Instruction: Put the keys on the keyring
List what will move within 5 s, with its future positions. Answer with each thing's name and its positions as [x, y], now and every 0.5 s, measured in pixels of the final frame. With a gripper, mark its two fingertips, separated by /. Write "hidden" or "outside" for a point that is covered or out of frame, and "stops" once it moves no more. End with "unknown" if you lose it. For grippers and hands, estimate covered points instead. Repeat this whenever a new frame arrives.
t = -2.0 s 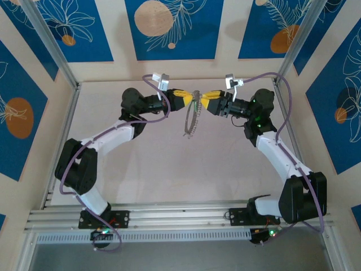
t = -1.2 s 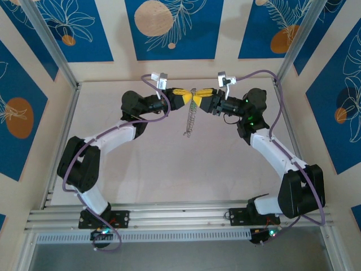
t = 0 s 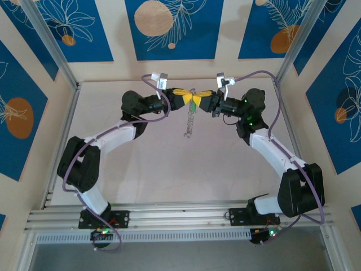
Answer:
large metal keyring with small rings: [191, 113] [190, 112] [191, 111] [190, 115] [186, 120] [185, 120] [183, 121] [184, 120] [185, 121] [187, 120] [188, 116]
key with green tag: [193, 105] [192, 104] [195, 102] [192, 106] [189, 110] [188, 112] [188, 112] [189, 112] [189, 111] [191, 109] [190, 106]
robot's left gripper: [192, 95]/[192, 95] [192, 95]/[192, 95] [184, 91]/[185, 98] [183, 94]/[184, 103] [182, 96]/[183, 105] [184, 101]/[185, 108] [187, 103]/[188, 108] [188, 104]/[188, 107] [188, 105]/[188, 105] [189, 103]/[189, 103] [190, 100]/[190, 100]
robot's right gripper: [193, 97]/[193, 96] [193, 98]/[193, 97] [195, 96]/[195, 96] [194, 99]/[194, 99] [188, 106]/[188, 106] [188, 106]/[188, 106] [188, 106]/[188, 106] [189, 106]/[189, 106] [189, 105]/[189, 105] [189, 105]/[190, 102] [202, 107]/[205, 104]

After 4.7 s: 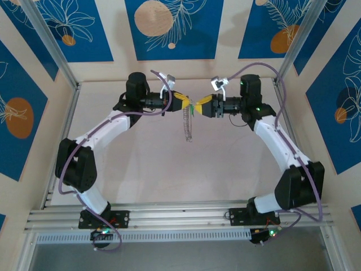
large metal keyring with small rings: [188, 119] [187, 116] [186, 116] [187, 116] [185, 117] [186, 116] [188, 114] [187, 110] [184, 106] stops
key with green tag: [192, 108] [190, 106] [191, 105] [191, 103] [191, 104] [190, 104] [189, 105] [188, 101] [186, 96] stops
robot's left gripper: [190, 102]/[190, 102] [188, 100]/[188, 101] [189, 99]/[189, 99] [189, 98]/[189, 98] [189, 98]/[189, 98] [189, 97]/[189, 97] [188, 95]/[188, 95] [187, 90]/[187, 90] stops
robot's right gripper: [195, 107]/[197, 104] [200, 108]/[204, 105] [191, 111]/[195, 106] [189, 107]/[193, 103] [188, 108]/[188, 108] [183, 112]/[184, 112] [185, 115]/[188, 112] [203, 103]/[206, 100] [196, 88]/[198, 87] [190, 85]/[192, 84] [187, 86]/[188, 86]

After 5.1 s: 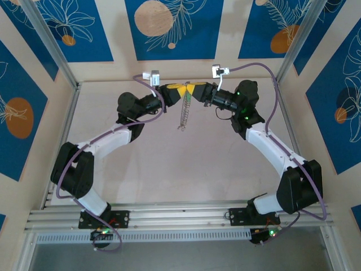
large metal keyring with small rings: [185, 106] [185, 106] [185, 107] [185, 107] [186, 109] [188, 111] stops
key with green tag: [187, 97] [187, 97] [187, 97] [187, 98] [188, 100] [189, 102] [190, 103] [189, 104] [190, 104] stops
robot's left gripper: [186, 87]/[186, 87] [186, 87]/[186, 87] [186, 88]/[186, 88] [186, 87]/[186, 88] [175, 83]/[178, 89] [180, 86]/[181, 93] [183, 91]/[183, 97] [185, 91]/[185, 96] [187, 94]/[187, 98] [188, 98]/[188, 99] [189, 95]/[189, 95]
robot's right gripper: [187, 86]/[188, 86] [187, 86]/[188, 86] [188, 86]/[188, 86] [187, 86]/[187, 86] [192, 90]/[192, 89] [191, 92]/[191, 92] [190, 95]/[190, 95] [188, 95]/[188, 95] [188, 96]/[188, 96] [188, 95]/[188, 95] [197, 95]/[198, 90]

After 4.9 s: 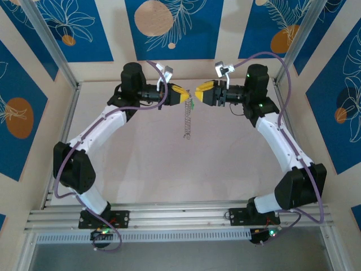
large metal keyring with small rings: [188, 114] [185, 107] [185, 107] [185, 107] [185, 107] [183, 104] [186, 106] [181, 112] [183, 113] [184, 113] [183, 110]
key with green tag: [192, 104] [191, 97] [191, 95] [190, 94] [191, 94] [188, 96] [187, 98] [184, 103] stops
robot's left gripper: [189, 96]/[189, 96] [188, 89]/[188, 90] [188, 89]/[188, 89] [188, 89]/[188, 89] [188, 89]/[188, 89] [188, 89]/[188, 89] [187, 91]/[187, 91] [185, 94]/[185, 94] [183, 94]/[183, 94] [182, 95]/[182, 95] [183, 90]/[183, 90]
robot's right gripper: [195, 94]/[196, 89] [195, 106]/[200, 103] [188, 103]/[195, 98] [186, 98]/[191, 94] [186, 99]/[187, 99] [182, 103]/[182, 103] [184, 104]/[188, 100] [204, 101]/[209, 99] [216, 98]/[223, 100] [217, 97]/[224, 100] [215, 103]/[221, 105]

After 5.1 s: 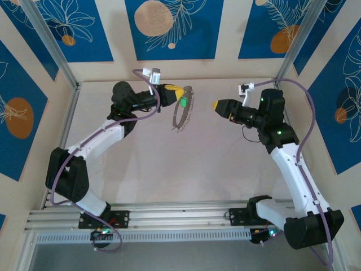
robot's right gripper: [213, 104]/[218, 107] [206, 104]/[211, 104] [194, 94]/[199, 94] [191, 88]/[193, 87] [182, 91]/[185, 90] [181, 91]/[183, 90] [190, 86]/[192, 85] [187, 87]/[188, 86] [184, 87]/[185, 86] stops

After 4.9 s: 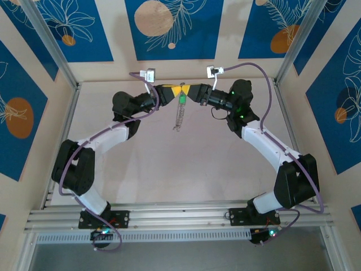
large metal keyring with small rings: [180, 107] [180, 105] [180, 107] [179, 107] [180, 108] [180, 110] [179, 111] [179, 112] [179, 114] [178, 114] [176, 113]
robot's left gripper: [181, 88]/[181, 88] [181, 88]/[181, 88] [181, 88]/[181, 88] [181, 88]/[181, 88] [181, 88]/[181, 88] [181, 88]/[181, 89] [171, 81]/[172, 86] [175, 86]/[174, 91] [176, 89]/[175, 93] [177, 90]/[176, 93] [179, 92]/[178, 94]

